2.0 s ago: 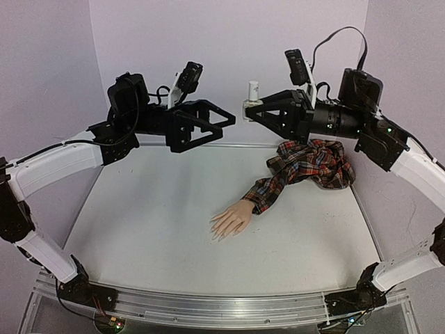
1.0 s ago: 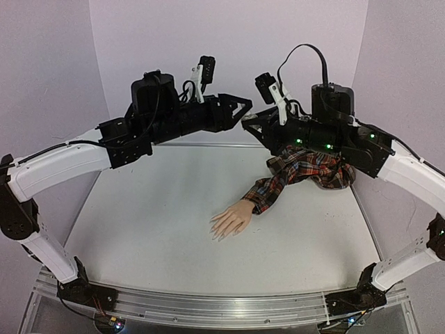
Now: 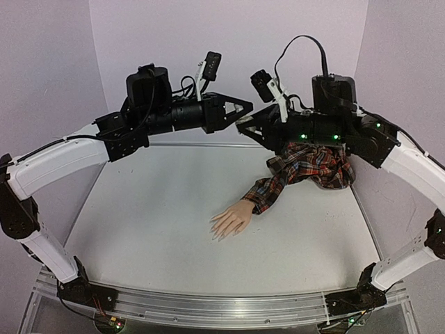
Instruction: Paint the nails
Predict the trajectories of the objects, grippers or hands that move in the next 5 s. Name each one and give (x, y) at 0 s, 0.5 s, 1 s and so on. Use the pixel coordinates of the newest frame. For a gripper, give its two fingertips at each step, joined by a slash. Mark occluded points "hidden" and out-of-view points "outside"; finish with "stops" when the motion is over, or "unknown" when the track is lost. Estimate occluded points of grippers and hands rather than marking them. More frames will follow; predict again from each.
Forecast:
nail polish bottle with white cap: (243, 121) (215, 107) (207, 112) (213, 116) (223, 116) (233, 116) (237, 115) (222, 112) (214, 111) (229, 123) (239, 127)
left gripper: (252, 106)/(245, 106) (227, 87)/(232, 80) (217, 99)/(224, 88) (230, 128)/(242, 102) (235, 120)/(241, 103) (240, 111)/(239, 104) (240, 103)/(236, 103) (224, 97)/(228, 93) (214, 96)/(222, 88) (228, 117)/(228, 105) (237, 123)/(230, 113)
right gripper: (237, 127)/(246, 123) (214, 115)/(222, 100) (208, 122)/(214, 105) (213, 125)/(217, 110) (222, 124)/(228, 113) (230, 123)/(238, 115) (233, 122)/(243, 116) (220, 121)/(229, 108) (213, 121)/(221, 105) (225, 133)/(233, 121) (233, 136)/(242, 128)

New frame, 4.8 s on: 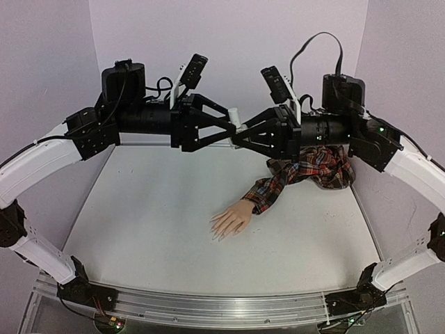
nail polish bottle with white cap: (237, 130) (242, 123) (247, 116) (245, 117) (245, 117) (246, 116) (233, 117) (219, 121) (235, 120) (243, 117) (240, 118)
left gripper: (236, 129)/(232, 115) (239, 115)/(227, 110) (244, 101)/(224, 106) (250, 100)/(234, 104) (249, 103)/(241, 104) (250, 105)/(244, 105) (233, 103)/(236, 100) (218, 107)/(231, 99) (219, 101)/(223, 96) (230, 97)/(222, 98) (240, 100)/(234, 102)
right gripper: (232, 140)/(240, 130) (236, 130)/(246, 124) (240, 122)/(251, 118) (240, 123)/(250, 119) (239, 123)/(250, 119) (241, 122)/(250, 117) (228, 124)/(237, 114) (215, 130)/(223, 116) (229, 128)/(238, 119) (237, 125)/(246, 119) (234, 125)/(244, 120)

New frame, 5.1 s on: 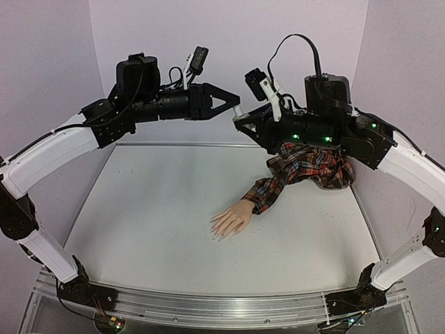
nail polish bottle with white cap: (240, 117) (241, 118) (232, 113) (219, 104) (221, 121) (224, 131) (225, 129) (226, 132) (227, 137) (227, 142) (227, 144)
left gripper: (240, 99)/(235, 101) (243, 105)/(239, 105) (236, 99)/(236, 98) (224, 89)/(228, 86) (228, 108)/(228, 105) (232, 118)/(230, 115) (231, 116)/(232, 112) (230, 118)/(232, 114) (230, 122)/(230, 118) (231, 125)/(229, 123) (233, 129)/(230, 127)
right gripper: (234, 124)/(244, 119) (235, 123)/(245, 119) (228, 118)/(237, 111) (216, 111)/(225, 100) (216, 128)/(224, 115) (219, 137)/(226, 123) (223, 133)/(230, 120) (223, 136)/(231, 124) (222, 141)/(230, 131) (222, 146)/(230, 137) (223, 147)/(230, 138)

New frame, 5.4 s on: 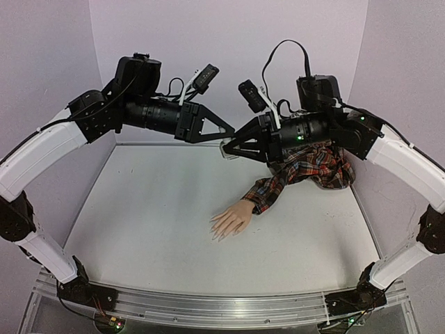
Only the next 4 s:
nail polish bottle with white cap: (227, 145) (223, 145) (171, 151) (131, 168) hidden (128, 184) stops
left gripper: (234, 132)/(232, 129) (230, 132)/(227, 130) (175, 143)/(168, 144) (132, 170)/(127, 169) (130, 177)/(125, 177) (134, 181)/(127, 182) (139, 180)/(127, 181) (130, 144)/(113, 146) (115, 110)/(92, 114)
right gripper: (223, 148)/(231, 139) (223, 154)/(231, 136) (242, 162)/(256, 147) (266, 159)/(280, 154) (272, 162)/(285, 159) (270, 164)/(284, 161) (271, 164)/(284, 161) (319, 172)/(320, 154) (363, 182)/(355, 152)

